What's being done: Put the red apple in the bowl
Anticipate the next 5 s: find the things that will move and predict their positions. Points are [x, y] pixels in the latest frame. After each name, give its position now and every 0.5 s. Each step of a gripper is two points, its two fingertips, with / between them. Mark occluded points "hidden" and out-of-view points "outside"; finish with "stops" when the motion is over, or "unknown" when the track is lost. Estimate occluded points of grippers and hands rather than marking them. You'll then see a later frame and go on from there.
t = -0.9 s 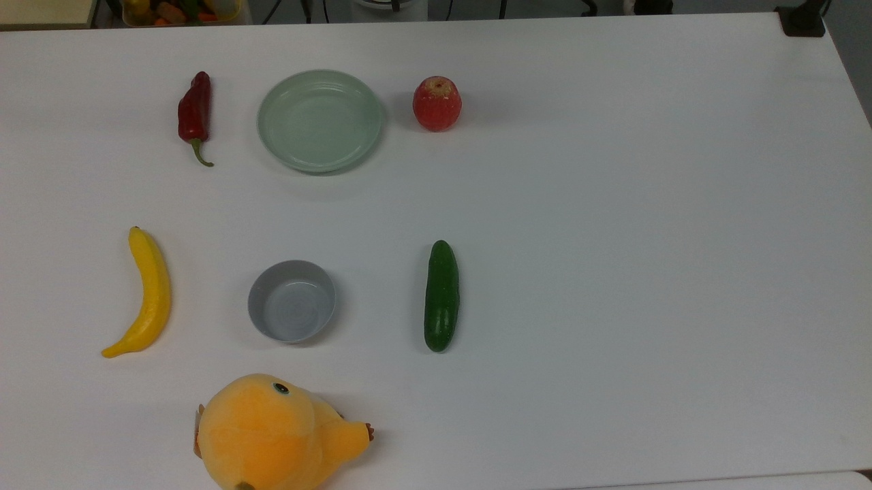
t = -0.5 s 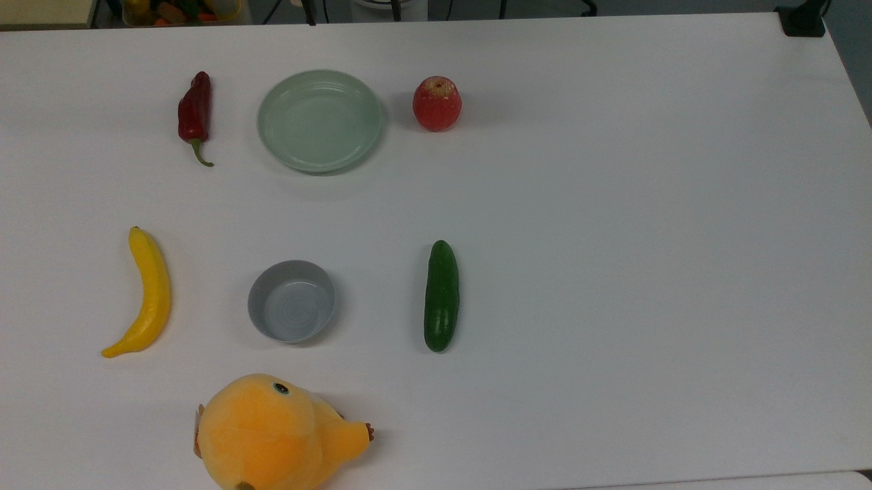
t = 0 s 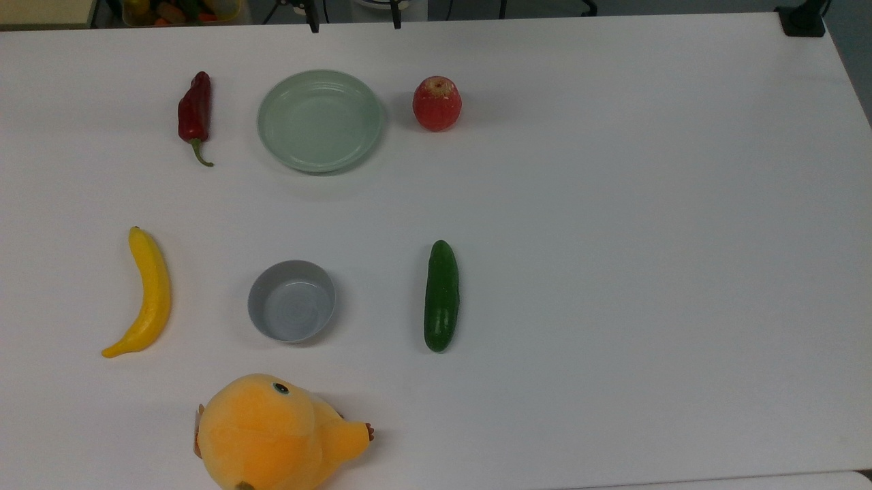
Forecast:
red apple: [437, 103] [437, 103] [437, 103] [437, 103] [445, 102] [447, 102] [448, 102] [448, 101] [431, 102] [382, 146] [342, 207]
gripper: [318, 29]/[392, 25] [313, 47]/[383, 36] [375, 60]/[437, 41] [412, 73]/[464, 51] [423, 100]/[471, 79] [425, 111]/[472, 90] [427, 112]/[466, 94] [427, 112]/[468, 95] [415, 91]/[463, 74] [352, 128]/[409, 115] [311, 220]/[369, 211]

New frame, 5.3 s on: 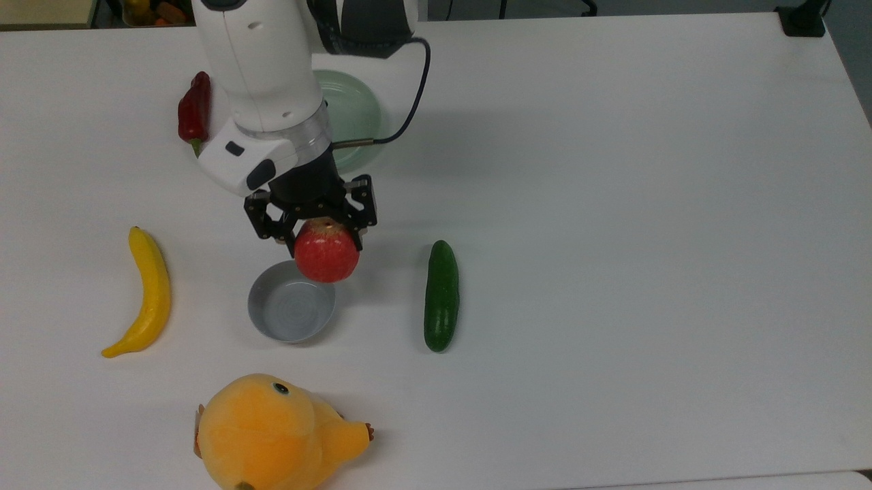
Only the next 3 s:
red apple: [326, 249] [301, 280] [294, 288] [292, 295] [293, 302] stops
gripper: [298, 252]/[355, 245] [273, 282]/[328, 279] [264, 288]/[317, 287] [254, 287]/[318, 285] [238, 262]/[309, 260] [244, 80]/[323, 79] outside

